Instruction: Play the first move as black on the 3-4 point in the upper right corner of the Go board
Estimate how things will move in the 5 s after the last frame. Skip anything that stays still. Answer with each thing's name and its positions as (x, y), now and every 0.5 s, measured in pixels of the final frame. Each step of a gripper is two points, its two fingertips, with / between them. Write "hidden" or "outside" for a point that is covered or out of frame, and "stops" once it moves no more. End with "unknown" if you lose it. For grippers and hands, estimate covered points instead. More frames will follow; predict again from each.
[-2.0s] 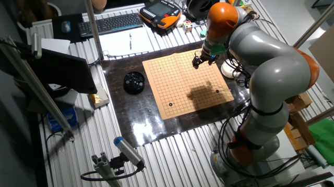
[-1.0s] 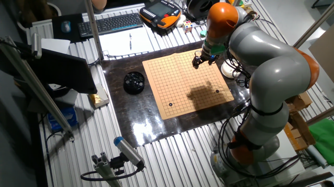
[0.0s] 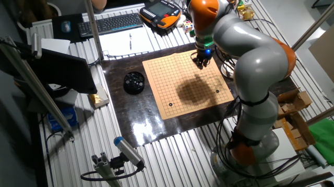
gripper: (200, 68)/(203, 66) (202, 67)/(202, 67) (202, 67)/(202, 67) (202, 67)/(202, 67) (201, 67)/(201, 67) (201, 67)/(201, 67) (200, 66)/(200, 66) (189, 62)/(189, 62) (181, 65)/(181, 65) (173, 68)/(173, 68) (166, 70)/(166, 70)

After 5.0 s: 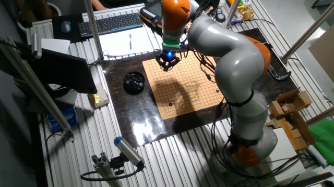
gripper: (165, 70)/(165, 70) (166, 70)/(166, 70) (166, 70)/(166, 70) (161, 70)/(161, 70) (151, 73)/(151, 73) (145, 73)/(145, 73) (145, 73)/(145, 73) (141, 75)/(141, 75) (137, 76)/(137, 76) (133, 80)/(136, 80) (131, 81)/(134, 82)

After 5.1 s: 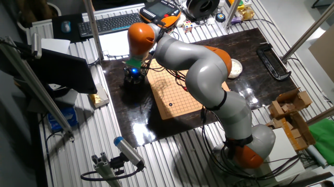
black Go stone: (134, 84) (134, 84) (134, 84) (134, 82) (135, 79) (137, 76) (143, 70) (148, 68) (151, 66) stops
gripper: (131, 80)/(134, 82) (130, 81)/(133, 82) (130, 82)/(133, 83) (131, 82)/(131, 83) (133, 78)/(134, 78) (137, 74)/(137, 74) (143, 69)/(143, 69) (149, 65)/(149, 65) (152, 65)/(153, 65) stops

